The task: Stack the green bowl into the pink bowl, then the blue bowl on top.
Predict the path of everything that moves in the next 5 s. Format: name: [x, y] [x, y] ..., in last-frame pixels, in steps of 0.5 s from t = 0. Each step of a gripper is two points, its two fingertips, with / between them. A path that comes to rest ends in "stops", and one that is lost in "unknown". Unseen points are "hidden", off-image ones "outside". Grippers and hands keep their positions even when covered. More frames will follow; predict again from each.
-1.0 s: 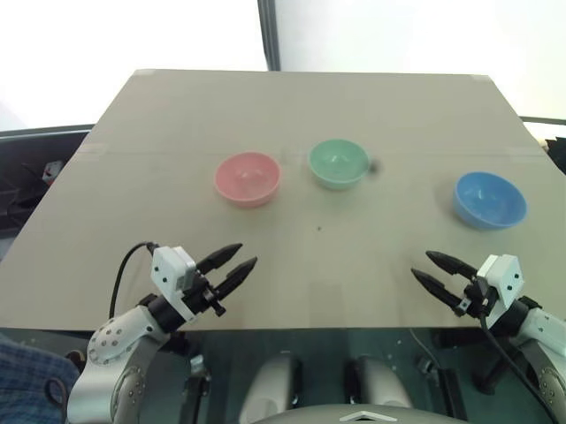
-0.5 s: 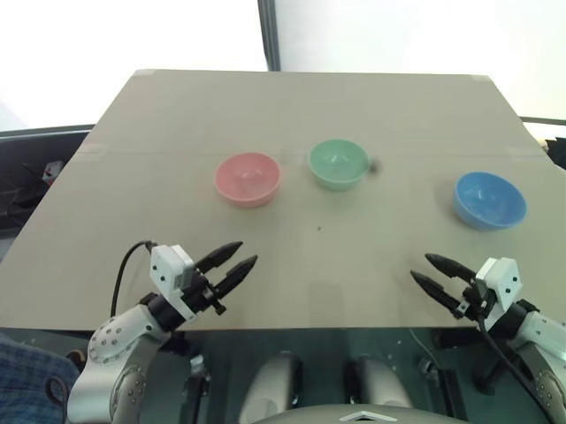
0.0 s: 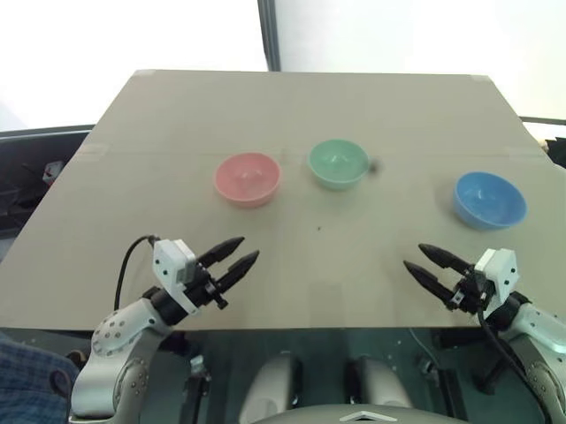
pink bowl: [248, 179] [248, 179] [248, 179] [250, 178] [262, 178] [281, 190] [294, 208] [307, 225] stops
blue bowl: [489, 201] [489, 201] [489, 201] [489, 201] [489, 201] [488, 201] [486, 200] [484, 199] [483, 199] [484, 199] [479, 196]
left gripper: [245, 237]/[259, 250] [251, 215]/[266, 229] [258, 194]/[273, 208] [261, 187]/[273, 199] [278, 194]/[286, 202] [287, 205]/[294, 218] [285, 202]/[294, 228] [283, 198]/[294, 238] [241, 194]/[260, 229] [211, 186]/[235, 216] [193, 186]/[222, 215]
right gripper: [418, 245]/[403, 261] [413, 232]/[399, 250] [409, 220]/[395, 240] [409, 215]/[395, 235] [410, 213]/[395, 233] [410, 213]/[395, 232] [409, 212]/[394, 232] [408, 212]/[394, 232] [385, 185]/[372, 202] [341, 161]/[333, 181] [331, 169]/[324, 185]

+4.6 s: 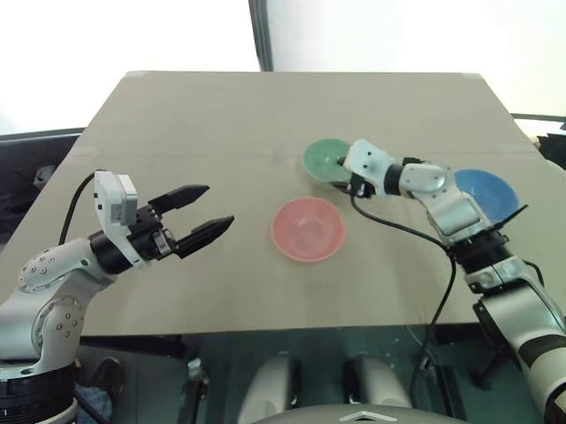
green bowl: [333, 164] [332, 161] [329, 156] [316, 144] [303, 212] [311, 224] stops
blue bowl: [482, 199] [478, 196] [475, 193] [475, 193] [480, 195] [486, 199] [487, 199] [490, 200] [497, 190] [401, 168] [336, 203]
left gripper: [210, 186]/[234, 216] [188, 186]/[219, 215] [175, 185]/[209, 214] [190, 185]/[222, 216] [227, 173]/[249, 208] [234, 176]/[252, 212] [268, 166]/[279, 208] [282, 164]/[291, 207] [282, 166]/[290, 208] [250, 175]/[262, 215] [220, 192]/[235, 230]
right gripper: [337, 162]/[329, 183] [329, 171]/[323, 186] [321, 179]/[317, 187] [310, 176]/[311, 184] [297, 214]/[307, 242] [325, 195]/[334, 245] [468, 196]/[454, 212] [469, 210]/[461, 221] [470, 210]/[465, 216] [389, 198]/[384, 207] [337, 231]/[337, 243]

